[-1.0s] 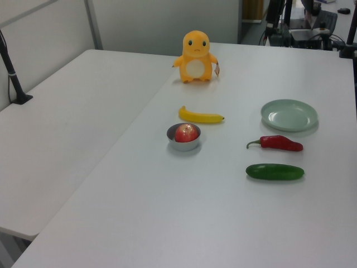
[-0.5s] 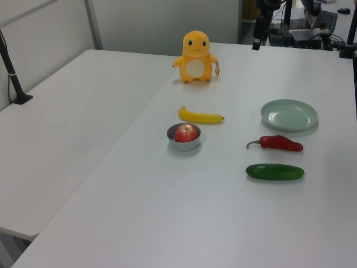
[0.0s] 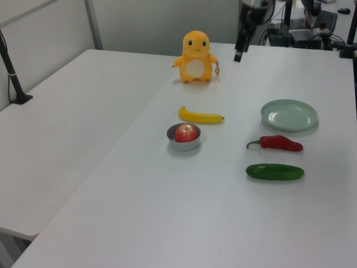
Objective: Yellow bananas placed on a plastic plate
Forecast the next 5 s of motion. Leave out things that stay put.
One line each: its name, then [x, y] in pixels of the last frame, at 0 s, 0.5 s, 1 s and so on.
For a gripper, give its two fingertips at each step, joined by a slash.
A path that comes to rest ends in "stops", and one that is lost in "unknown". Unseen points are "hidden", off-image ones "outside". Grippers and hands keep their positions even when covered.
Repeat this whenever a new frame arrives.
yellow banana: [200, 117] [200, 117] [200, 117] [200, 117] [200, 117] [200, 117] [200, 117] [202, 104] [223, 83] [263, 76] [292, 84]
gripper: [244, 52]/[237, 61] [221, 72]/[214, 82] [209, 91]/[200, 102] [204, 102]/[196, 113] [201, 109]/[193, 120] [201, 112]/[193, 123] [197, 118]/[194, 122] [194, 109]/[191, 113] [216, 85]/[214, 88] [257, 78]/[256, 82] [288, 88]/[288, 92]

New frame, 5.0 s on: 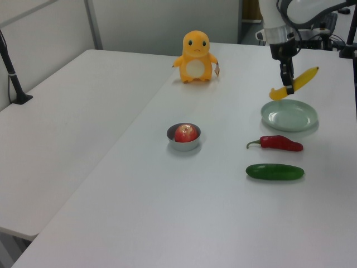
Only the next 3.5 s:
yellow banana: [294, 85] [298, 97] [291, 107] [290, 118] stops
gripper: [290, 89]/[289, 93] [296, 102]/[295, 106] [288, 110]/[287, 114] [288, 109]/[287, 116] [289, 103]/[286, 115] [280, 72]/[276, 83] [269, 40]/[264, 49] [266, 36]/[260, 44]

